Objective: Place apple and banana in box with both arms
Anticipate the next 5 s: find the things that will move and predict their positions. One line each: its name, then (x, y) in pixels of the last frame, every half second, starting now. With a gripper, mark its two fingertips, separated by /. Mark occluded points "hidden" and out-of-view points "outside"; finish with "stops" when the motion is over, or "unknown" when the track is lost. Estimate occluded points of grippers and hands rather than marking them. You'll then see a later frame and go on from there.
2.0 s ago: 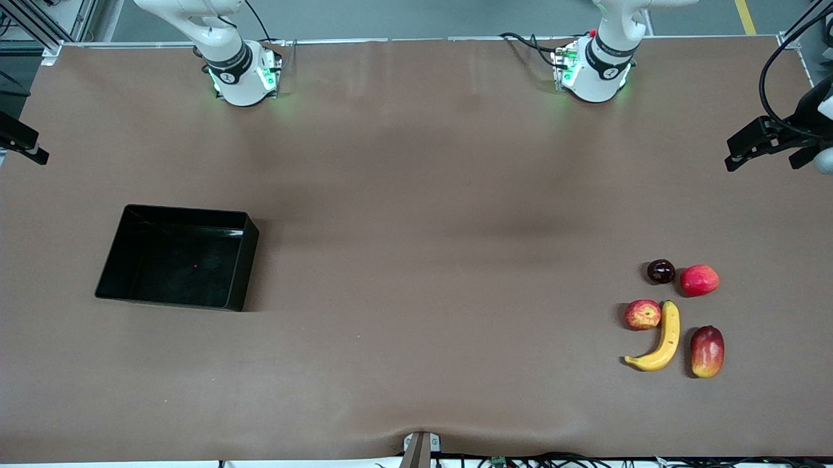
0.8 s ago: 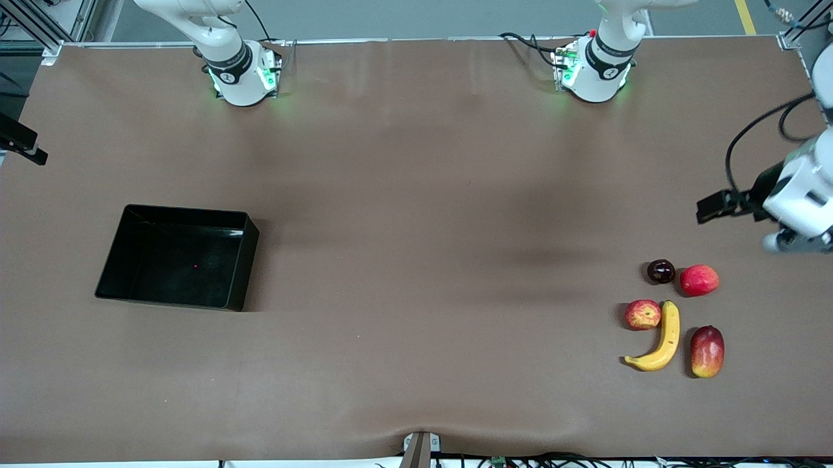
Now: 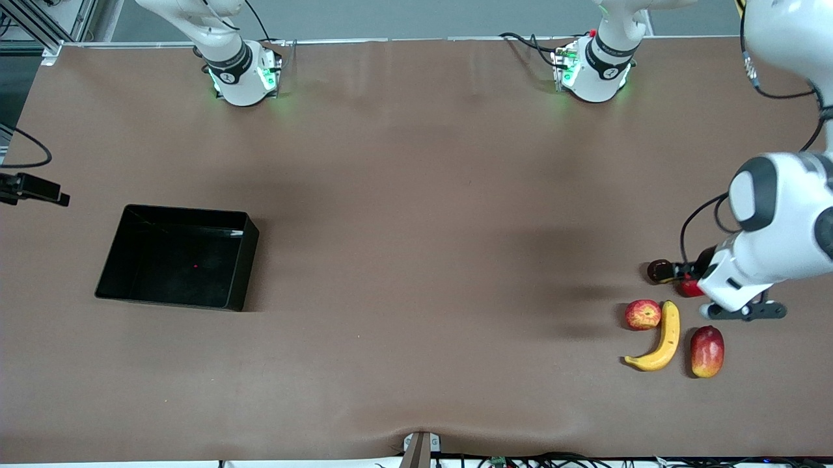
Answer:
black box: (177, 257) (177, 257) (177, 257) (177, 257) (179, 257) (181, 251) (182, 255) (263, 259) (355, 265) (415, 264) (420, 270)
red-yellow apple: (643, 315) (643, 315) (642, 315) (639, 315) (637, 313) (648, 290) (637, 282) (631, 282) (637, 286) (637, 288) (591, 279)
robot's left gripper: (660, 278)/(702, 277) (633, 311)/(670, 310) (625, 317)/(662, 317) (624, 317)/(653, 318) (623, 317)/(649, 318) (635, 291)/(665, 293) (622, 284)/(652, 284) (617, 286)/(647, 283) (623, 290)/(652, 287) (624, 293)/(654, 288) (571, 283)/(600, 276)
robot's right gripper: (18, 200)/(66, 201) (57, 229)/(99, 231) (75, 255)/(112, 255) (99, 248)/(126, 248) (114, 250)/(118, 250) (115, 250)/(117, 250) (112, 248)/(114, 248) (192, 251)/(194, 251) (283, 253)/(285, 253) (350, 254)/(352, 255) (349, 262)/(362, 264)

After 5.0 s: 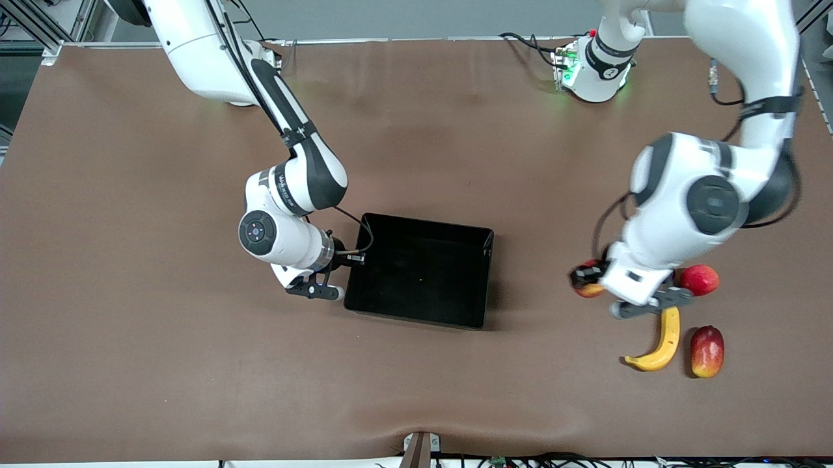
red-yellow apple: (591, 279) hidden hidden hidden hidden hidden hidden (452, 257) stops
yellow banana: (660, 341) (660, 341) (660, 341) (660, 341) (660, 341) (660, 341) (660, 341) (660, 341) (660, 341) (658, 341) (619, 328)
robot's left gripper: (576, 284)/(606, 278) (476, 256)/(504, 250) (441, 262)/(466, 257) (438, 261)/(462, 256) (442, 273)/(479, 265) (550, 301)/(592, 292) (634, 315)/(670, 323) (646, 336)/(675, 351) (656, 344)/(680, 359) (661, 352)/(674, 360) (630, 339)/(644, 347)
robot's right gripper: (350, 262)/(362, 263) (274, 264)/(310, 269) (174, 265)/(215, 275) (51, 232)/(94, 241) outside/(38, 192) (3, 161)/(51, 168) outside/(43, 169) outside/(52, 167) outside/(45, 165) outside/(40, 164) outside/(37, 164)

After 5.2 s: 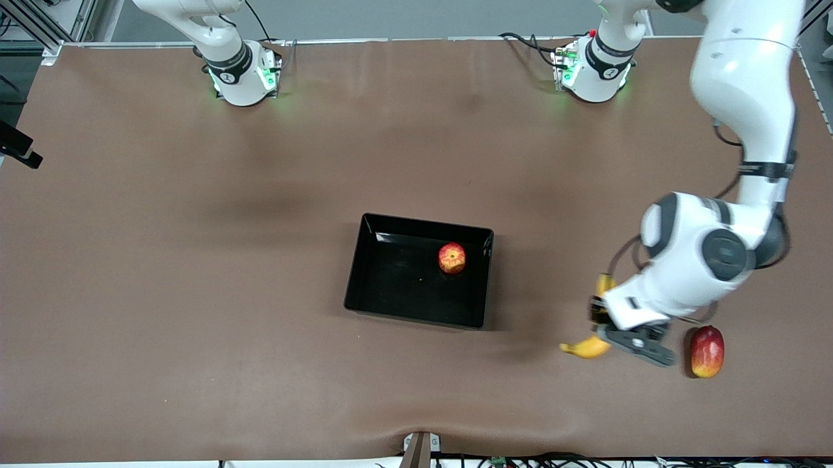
yellow banana: (596, 320) (522, 297) (448, 275) (417, 268) (411, 270) stops
robot's left gripper: (595, 329)/(609, 336) (485, 290)/(500, 293) (432, 269)/(446, 269) (414, 269)/(428, 268) (410, 274)/(423, 274) (402, 273)/(415, 273) (403, 284)/(440, 282) (517, 300)/(560, 285) (651, 285)/(701, 269) (700, 218)/(757, 209) (699, 187)/(755, 181)

